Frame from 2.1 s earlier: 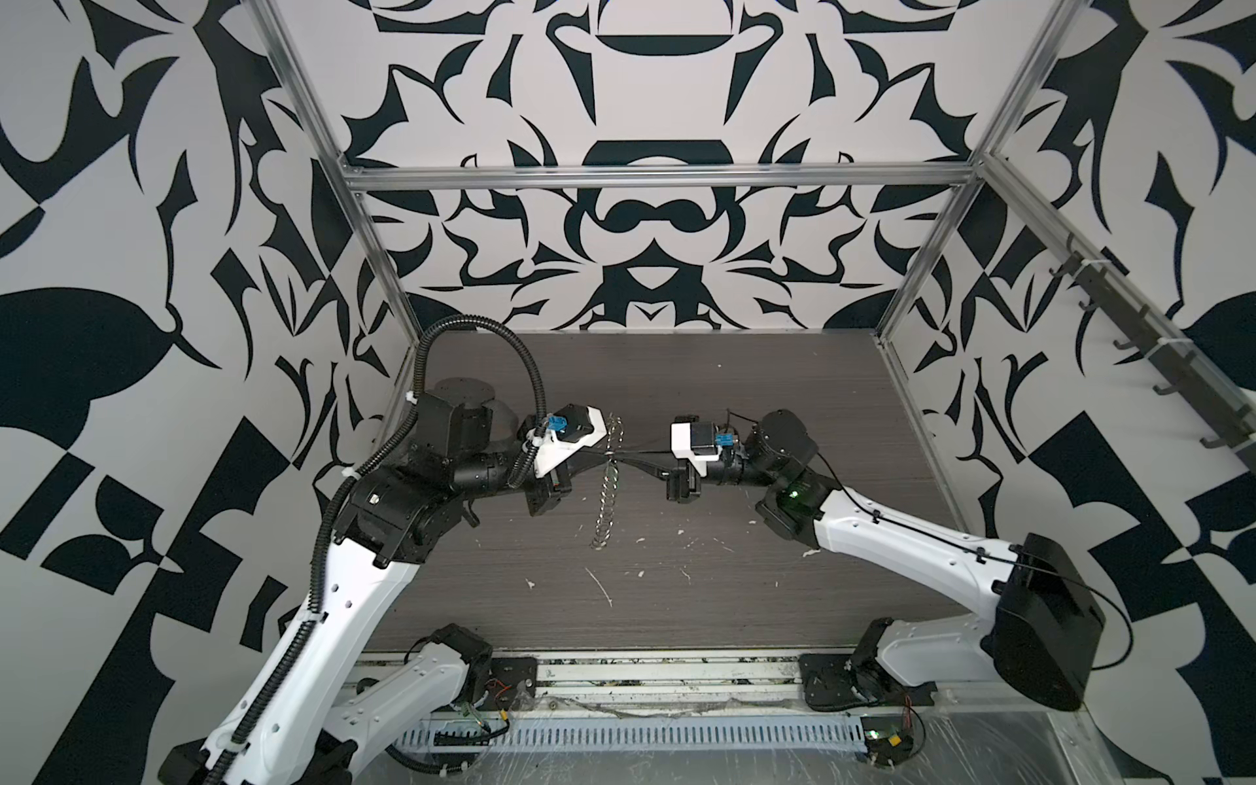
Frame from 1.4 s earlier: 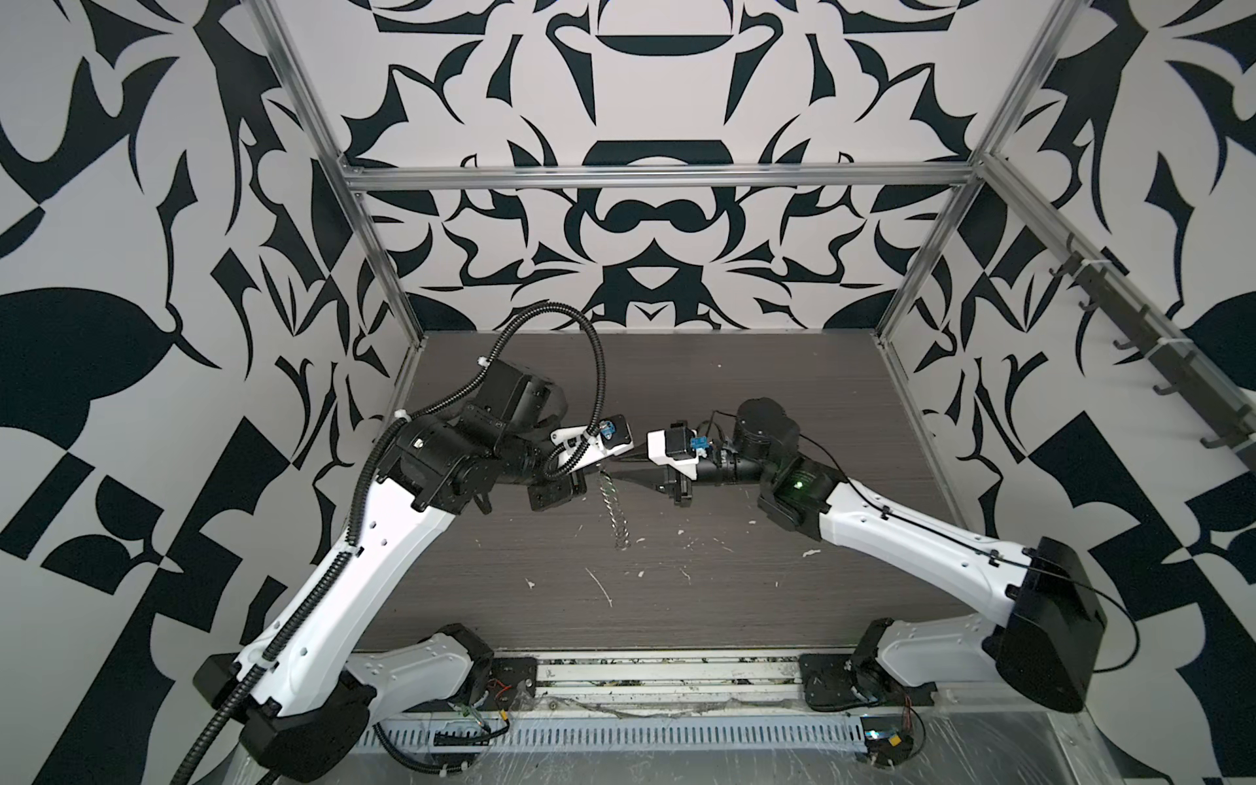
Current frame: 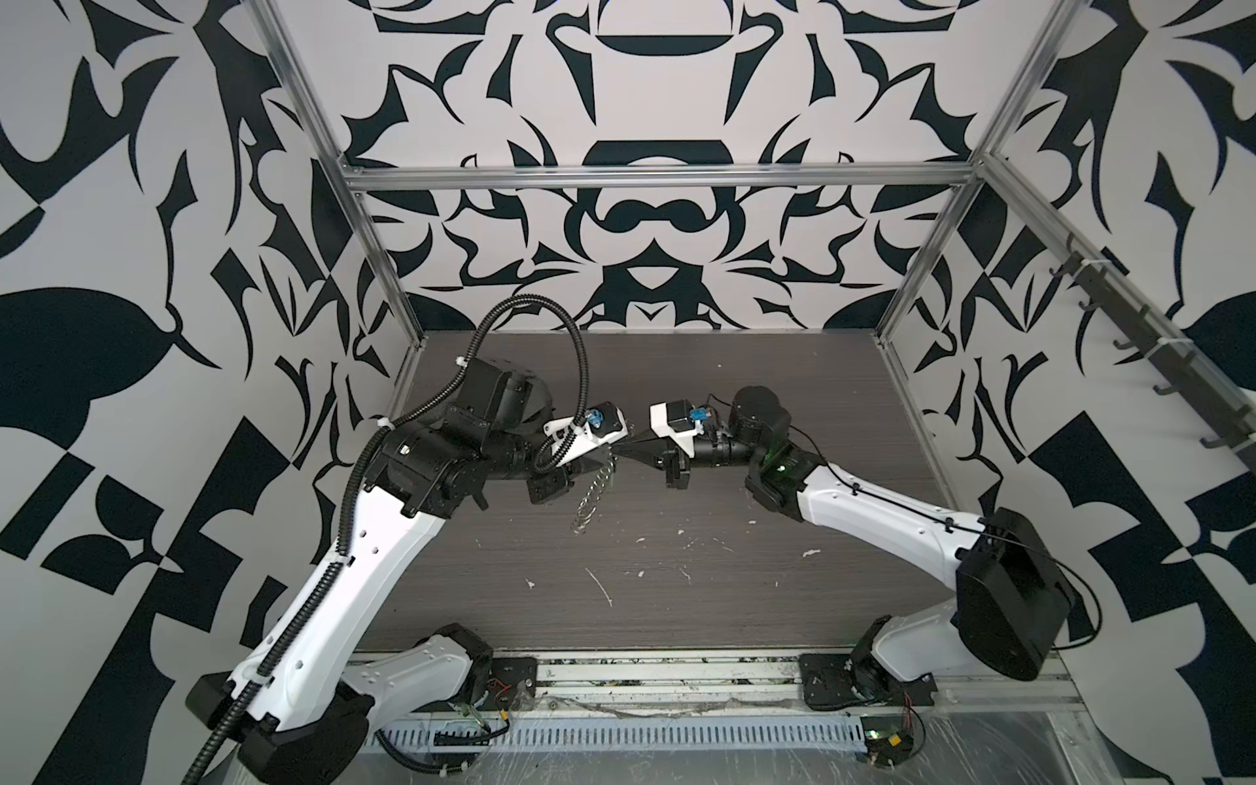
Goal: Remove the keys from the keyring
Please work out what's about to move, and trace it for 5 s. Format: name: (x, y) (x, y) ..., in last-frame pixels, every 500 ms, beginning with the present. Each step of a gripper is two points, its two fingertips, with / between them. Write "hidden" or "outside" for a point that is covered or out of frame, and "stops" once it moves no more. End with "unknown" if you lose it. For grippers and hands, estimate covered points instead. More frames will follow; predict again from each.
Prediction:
large metal keyring with small rings: (599, 475) (636, 430) (638, 426) (634, 432) (631, 434) (636, 453) (635, 457) (631, 454) (635, 448) stops
left gripper: (610, 447)/(610, 453) (610, 408)/(620, 426) (638, 398)/(640, 408) (636, 398)/(636, 404) (640, 406)/(640, 412) (639, 423)/(639, 429) (636, 428)/(636, 434) (633, 424)/(633, 431) (627, 408)/(629, 417) stops
right gripper: (612, 444)/(612, 449) (642, 406)/(642, 410) (642, 400)/(642, 404) (640, 396)/(640, 402) (644, 399)/(644, 415) (642, 412)/(643, 427) (635, 423)/(637, 435) (635, 432)/(635, 438) (640, 424)/(640, 430) (640, 418)/(640, 424) (639, 413)/(639, 420)

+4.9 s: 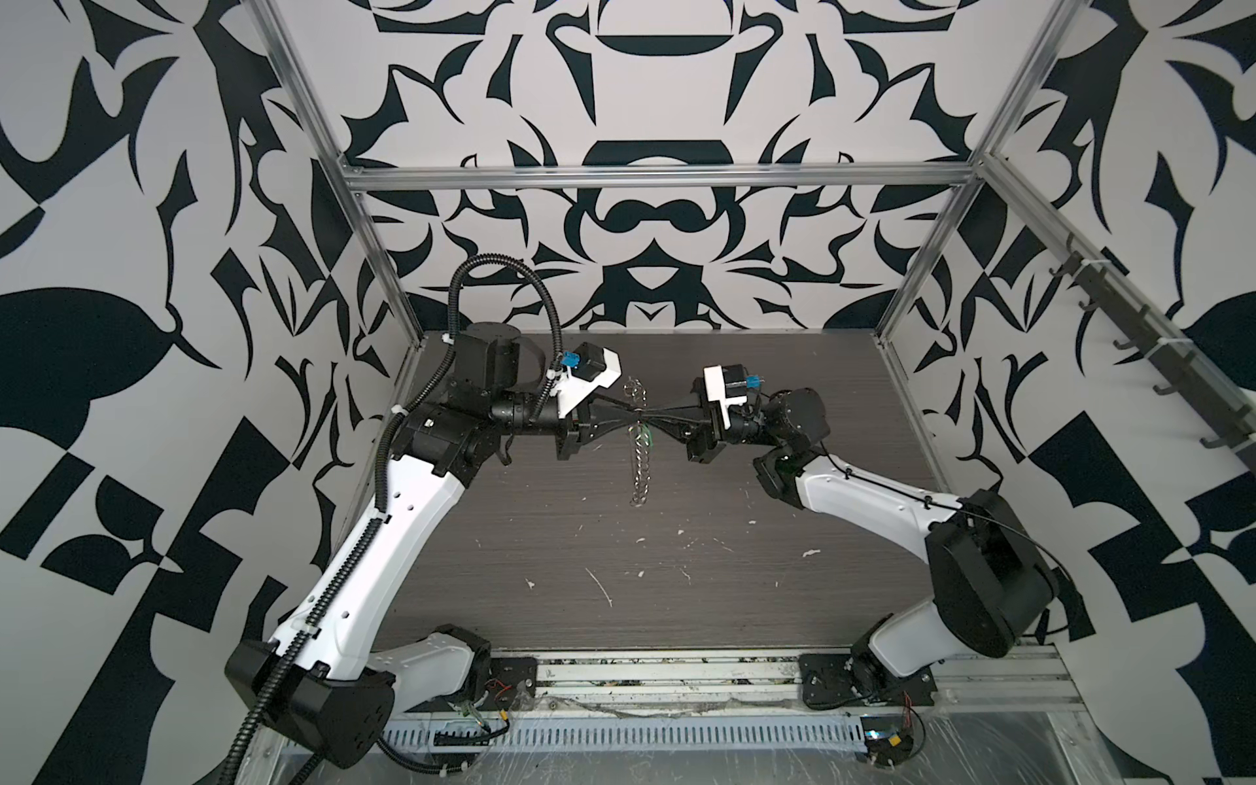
large metal keyring with small rings: (640, 442) (636, 442) (636, 453) (636, 456) (636, 459) (632, 461) (630, 463) (632, 465) (632, 465) (618, 461) (622, 447)
key with green tag: (646, 436) (644, 436) (640, 444) (639, 450) (638, 456) (635, 459) (634, 461) (636, 463) (636, 463) (624, 457) (628, 444)
left gripper: (636, 408)/(638, 418) (636, 410)/(636, 416) (638, 418)/(638, 424) (636, 423)/(636, 429) (634, 429)/(634, 435) (633, 431)/(633, 437) (632, 434)/(632, 439) (630, 436)/(630, 442) (630, 436)/(630, 442) (608, 406)/(616, 428) (605, 400)/(614, 430)
right gripper: (640, 414)/(640, 420) (638, 410)/(638, 422) (642, 410)/(642, 426) (637, 419)/(637, 431) (633, 428)/(633, 437) (629, 431)/(629, 439) (626, 434)/(626, 441) (626, 438)/(626, 445) (626, 438)/(626, 445) (622, 434)/(622, 440) (626, 420)/(626, 426)

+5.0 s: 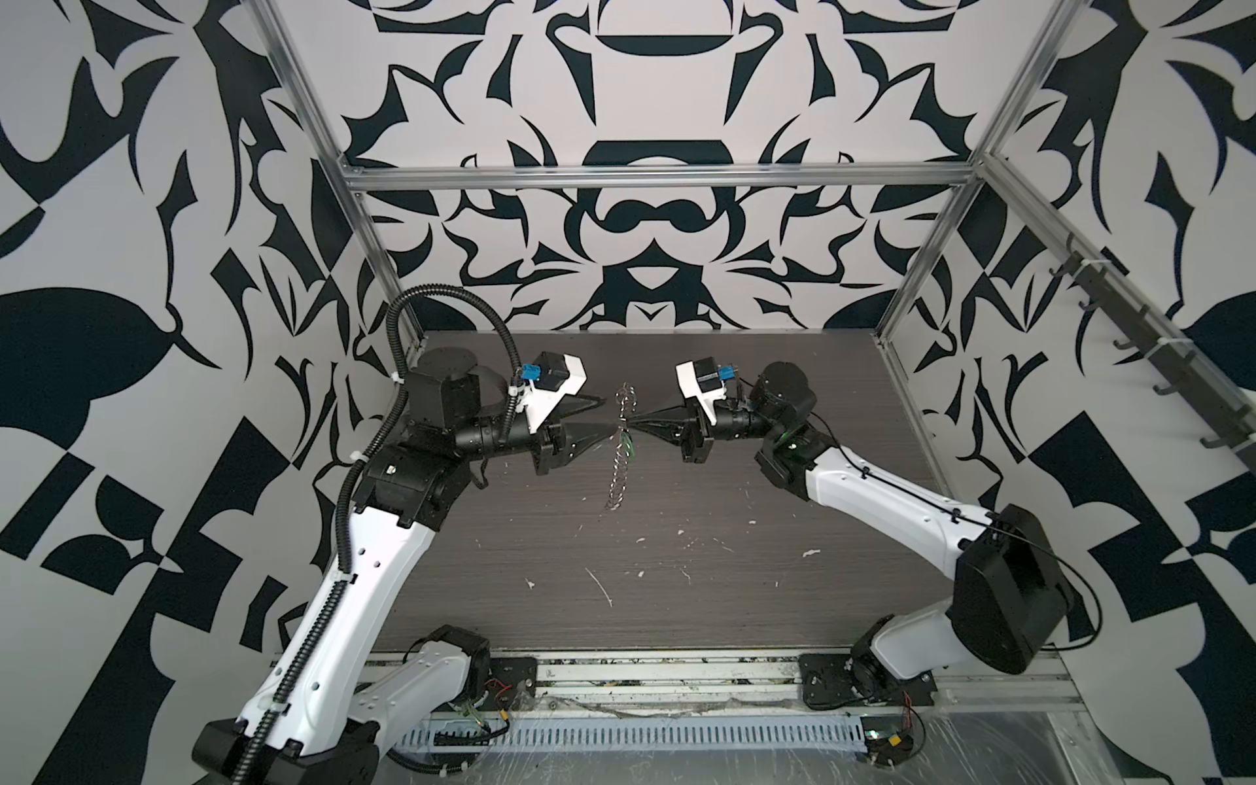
left gripper: (605, 400)/(614, 430) (613, 405)/(621, 426) (620, 408)/(626, 422) (622, 408)/(626, 420) (624, 408)/(626, 418) (626, 410)/(626, 415) (626, 414)/(626, 418) stops
right gripper: (626, 420)/(626, 426) (628, 413)/(628, 419) (630, 406)/(630, 412) (631, 406)/(631, 412) (632, 406)/(632, 412) (630, 406)/(630, 412) (646, 404)/(644, 421) (640, 418)/(641, 448) (631, 419)/(632, 449) (638, 431)/(638, 441) (640, 429)/(640, 435)

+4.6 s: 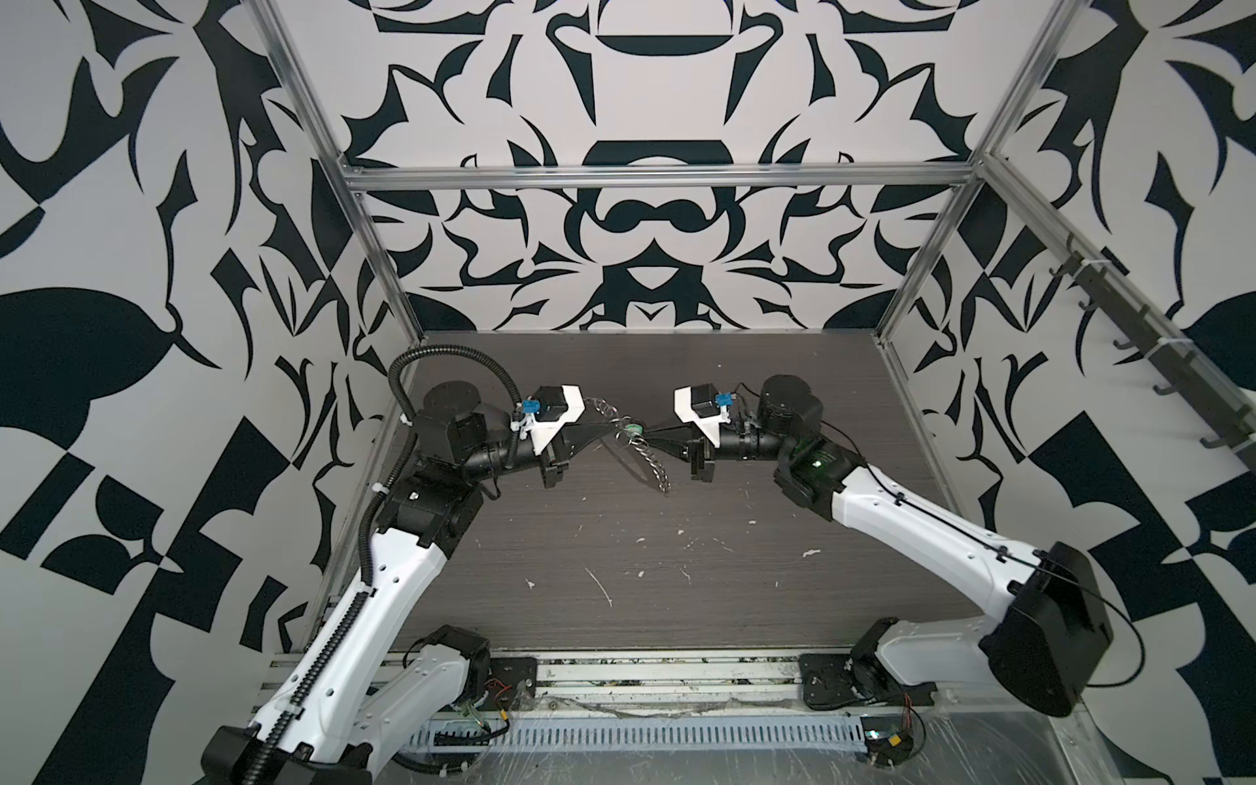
right gripper: (640, 434)/(640, 440) (640, 428)/(640, 434) (640, 422)/(640, 428) (638, 422)/(638, 428) (642, 434)/(640, 440) (626, 475)/(624, 481) (661, 420)/(653, 436) (658, 419)/(647, 445) (649, 421)/(641, 451) (637, 431)/(636, 449) (637, 435)/(637, 445)

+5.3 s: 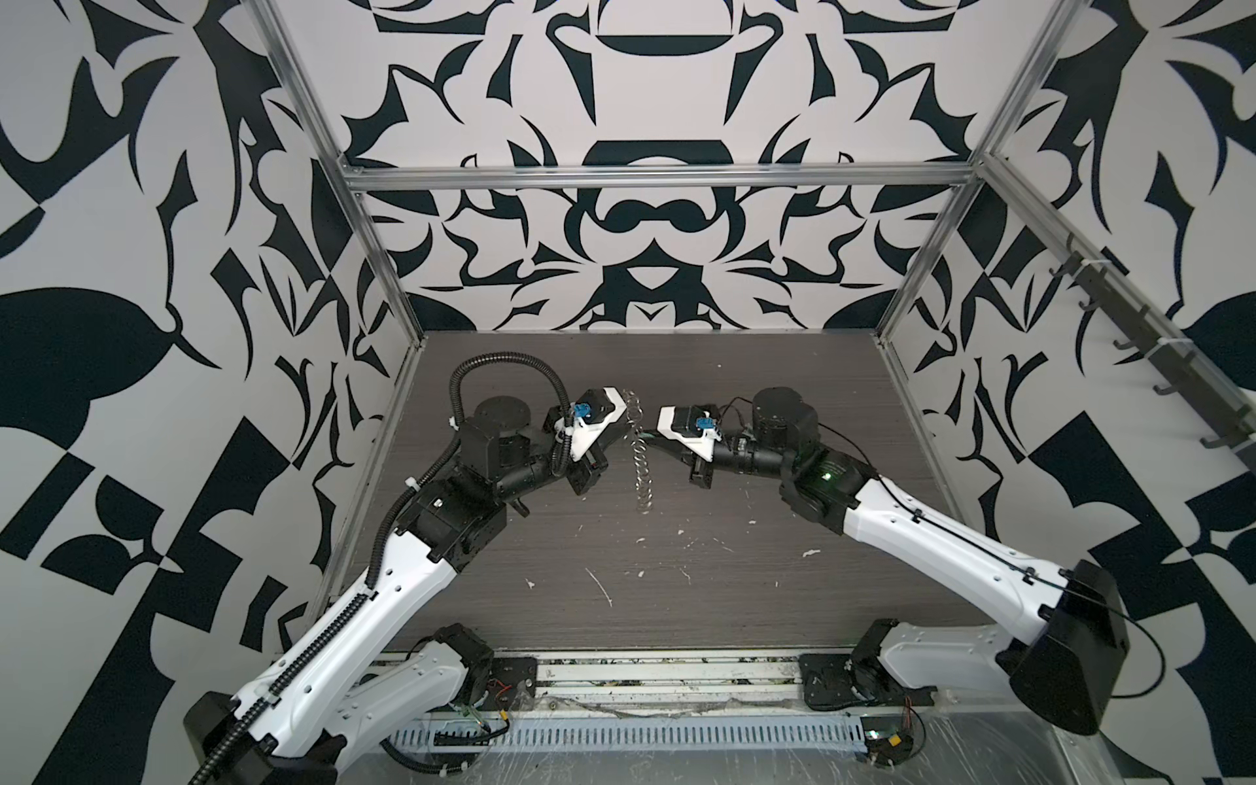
large metal keyring with small rings: (640, 449) (648, 439) (646, 436) (644, 436) (650, 433) (650, 427) (648, 418) (653, 386) (664, 341) (673, 330) (680, 340)
key with green tag: (642, 438) (649, 429) (655, 428) (661, 421) (664, 420) (661, 425) (651, 419) (657, 387) (673, 338) (680, 325) (682, 336)
left gripper: (632, 422)/(632, 428) (639, 415)/(639, 421) (640, 414)/(640, 420) (638, 409)/(638, 415) (643, 406)/(644, 412) (646, 403)/(648, 409) (643, 393)/(645, 399) (650, 359)/(652, 365) (664, 310)/(666, 316) (671, 298)/(673, 304) (675, 312)/(677, 318)
right gripper: (642, 432)/(642, 438) (645, 425)/(645, 431) (656, 419)/(654, 428) (657, 408)/(654, 418) (664, 404)/(659, 415) (661, 405)/(658, 417) (657, 404)/(655, 414) (667, 373)/(663, 384) (682, 319)/(676, 332) (711, 301)/(701, 321) (752, 309)/(734, 338)

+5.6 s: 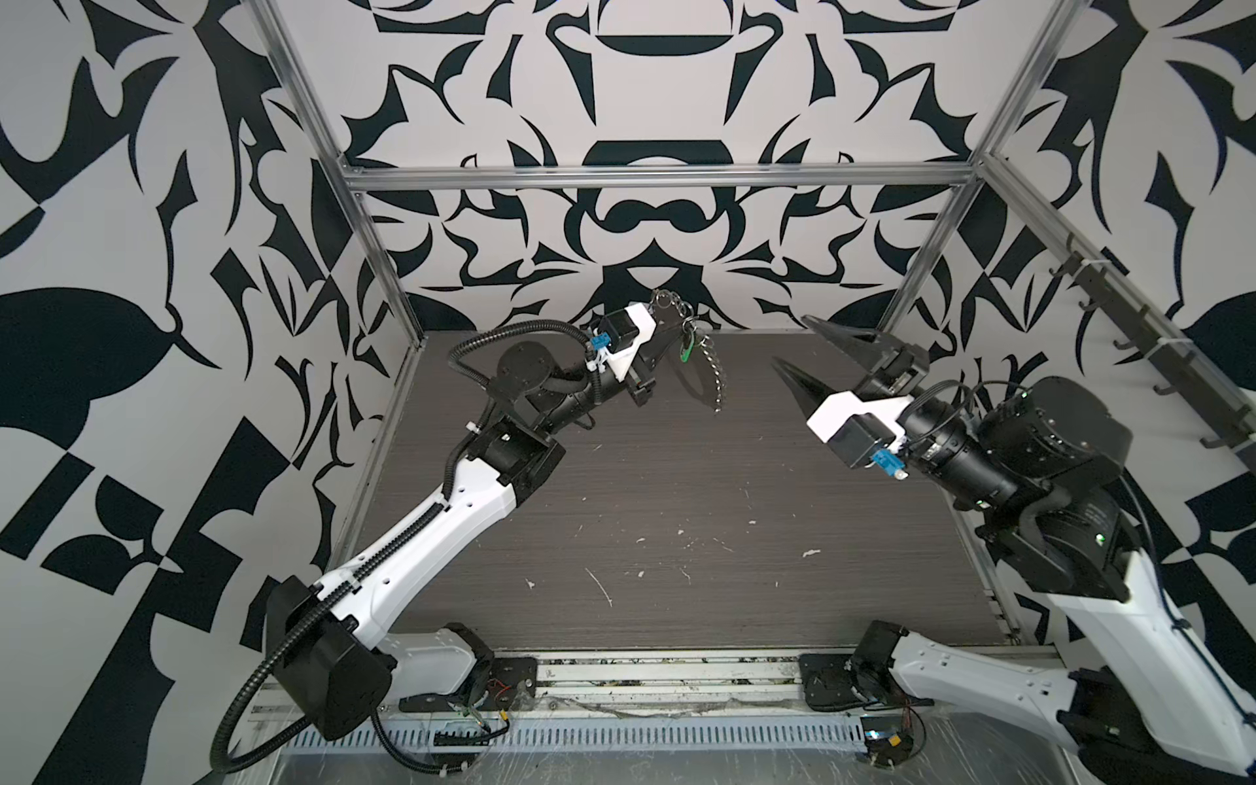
large metal keyring with small rings: (689, 351) (677, 389) (671, 404) (673, 406) (672, 408) stops
key with green tag: (685, 349) (670, 387) (663, 404) stops
left gripper: (679, 328)/(681, 334) (664, 360)/(666, 366) (657, 377)/(659, 383) (659, 379)/(661, 385) (658, 380)/(660, 386) (659, 382)/(661, 388) (634, 368)/(646, 386) (619, 372)/(638, 394) (635, 384)/(650, 396) (647, 387)/(655, 398) (652, 387)/(656, 398)
right gripper: (801, 318)/(773, 359) (721, 331)/(708, 364) (697, 357)/(689, 381) (681, 363)/(677, 379) (674, 370)/(673, 380) (669, 374)/(669, 381) (667, 375)/(667, 381) (664, 380)/(664, 385) stops

